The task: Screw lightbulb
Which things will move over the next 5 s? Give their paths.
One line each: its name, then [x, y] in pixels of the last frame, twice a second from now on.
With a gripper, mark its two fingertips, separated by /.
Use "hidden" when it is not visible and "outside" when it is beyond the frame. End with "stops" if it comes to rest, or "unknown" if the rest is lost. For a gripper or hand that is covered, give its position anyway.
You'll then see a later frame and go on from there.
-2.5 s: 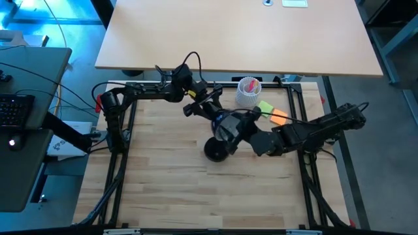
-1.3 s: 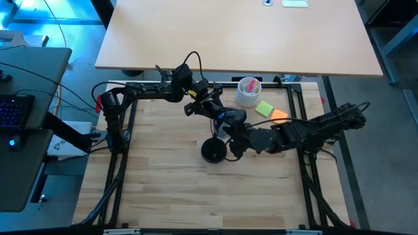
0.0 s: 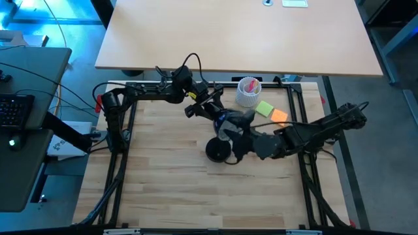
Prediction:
black desk lamp: [221, 131] [221, 131] [221, 131] [218, 131] [216, 127] stops
clear lightbulb: [229, 126] [229, 123] [229, 124] [223, 125] [222, 123] [220, 118] stops
robot's left gripper: [224, 111]/[213, 119] [224, 110]/[214, 118] [224, 110]/[214, 118] [217, 112]/[206, 119] [220, 108]/[207, 116] [217, 100]/[205, 107] [213, 90]/[202, 98] [210, 81]/[201, 89] [200, 76]/[197, 85] [193, 96]/[192, 105] [199, 107]/[198, 114]
robot's right gripper: [224, 129]/[225, 118] [223, 125]/[224, 113] [218, 122]/[227, 109] [226, 137]/[231, 122] [230, 138]/[236, 123] [230, 138]/[236, 124] [231, 138]/[236, 124] [235, 141]/[240, 127] [236, 141]/[242, 128] [239, 148]/[243, 135] [241, 140]/[247, 132]

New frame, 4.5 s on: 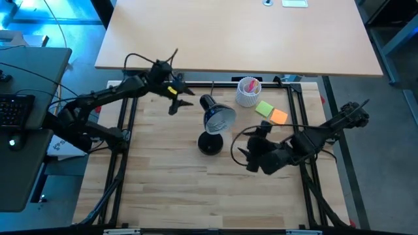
clear lightbulb: [220, 118] [220, 118] [220, 118] [214, 118] [213, 119] [213, 119] [213, 119] [213, 121] [213, 124] stops
robot's left gripper: [193, 96]/[192, 105] [199, 107]/[198, 114] [201, 106]/[200, 112] [202, 104]/[202, 110] [195, 104]/[195, 110] [196, 121]/[196, 126] [207, 122]/[209, 131] [212, 119]/[214, 127] [212, 120]/[213, 123] [211, 121]/[212, 123] [209, 117]/[210, 121]
robot's right gripper: [239, 148]/[243, 135] [241, 140]/[247, 132] [225, 124]/[226, 122] [215, 121]/[215, 121] [221, 128]/[221, 128] [220, 132]/[220, 132] [227, 131]/[227, 131] [230, 129]/[230, 129] stops

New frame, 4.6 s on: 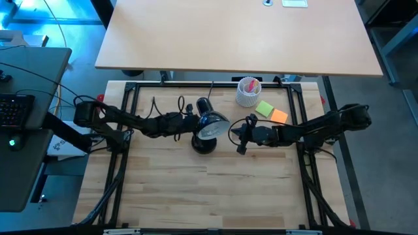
black desk lamp: [208, 127] [208, 125] [207, 124] [207, 123] [207, 124] [206, 124] [204, 122] [207, 116] stops
clear lightbulb: [213, 127] [212, 125] [212, 123] [212, 123] [211, 123] [210, 124] [208, 121] [211, 114] stops
robot's left gripper: [210, 120]/[211, 122] [210, 117]/[211, 122] [203, 115]/[204, 125] [202, 117]/[202, 127] [209, 117]/[212, 126] [208, 120]/[209, 122] [204, 120]/[205, 122] [207, 111]/[209, 113] [202, 111]/[205, 118] [197, 102]/[199, 111] [190, 98]/[192, 106]
robot's right gripper: [231, 130]/[231, 130] [232, 130]/[232, 130] [235, 132]/[235, 132] [234, 134]/[234, 134] [234, 134]/[234, 134] [234, 134]/[234, 134] [235, 134]/[235, 134] [238, 131]/[238, 131] [237, 131]/[237, 131] [235, 136]/[235, 133] [223, 140]/[224, 129]

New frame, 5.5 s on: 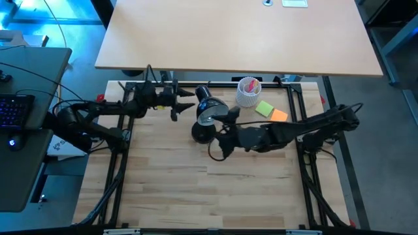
black desk lamp: [208, 114] [208, 114] [208, 114] [210, 114] [213, 118] [214, 118] [215, 121] [214, 120] [216, 118] stops
robot's left gripper: [195, 94]/[195, 103] [191, 80]/[190, 90] [199, 86]/[197, 95] [200, 88]/[198, 98] [200, 90]/[197, 99] [200, 89]/[198, 99] [201, 91]/[198, 101] [203, 94]/[200, 104] [203, 95]/[201, 103] [209, 109]/[208, 117] [211, 107]/[211, 115]
robot's right gripper: [211, 131]/[212, 118] [209, 122]/[206, 114] [209, 112]/[208, 102] [208, 110]/[214, 98] [208, 111]/[217, 99] [210, 116]/[216, 104] [212, 121]/[218, 108] [209, 116]/[221, 107] [212, 112]/[225, 106] stops

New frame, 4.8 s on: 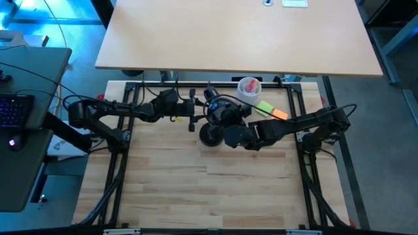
robot's left gripper: [212, 107]/[212, 115] [211, 104]/[211, 112] [213, 107]/[213, 114] [218, 107]/[219, 114] [222, 107]/[223, 111] [222, 112]/[222, 112] [222, 111]/[222, 111] [221, 111]/[221, 111] [218, 108]/[218, 111] stops
robot's right gripper: [211, 112]/[223, 104] [216, 108]/[229, 103] [216, 107]/[229, 102] [217, 106]/[229, 101] [217, 106]/[229, 101] [217, 107]/[230, 100] [219, 109]/[232, 101] [220, 114]/[232, 104] [222, 127]/[223, 116] [223, 112]/[224, 100] [221, 106]/[232, 96]

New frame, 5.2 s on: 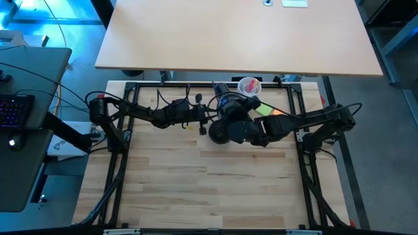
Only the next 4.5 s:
black desk lamp: [224, 114] [225, 114] [225, 114] [226, 114] [226, 114] [226, 114] [226, 113] [223, 110] [218, 108] [215, 104]
clear lightbulb: hidden hidden hidden [233, 109] [233, 109] [233, 109] [233, 109] [231, 108] [223, 106] [220, 102]
robot's left gripper: [218, 111]/[219, 114] [218, 111]/[219, 114] [218, 111]/[218, 114] [218, 112]/[218, 115] [216, 112]/[217, 115] [220, 114]/[221, 120] [229, 105]/[232, 113] [224, 102]/[224, 104] [218, 101]/[218, 103] [211, 99]/[211, 106]
robot's right gripper: [220, 107]/[232, 98] [223, 111]/[231, 99] [221, 106]/[234, 99] [234, 114]/[245, 102] [251, 136]/[259, 124] [253, 140]/[262, 132] [253, 137]/[262, 129] [253, 134]/[262, 126] [247, 137]/[256, 128] [252, 140]/[255, 132]

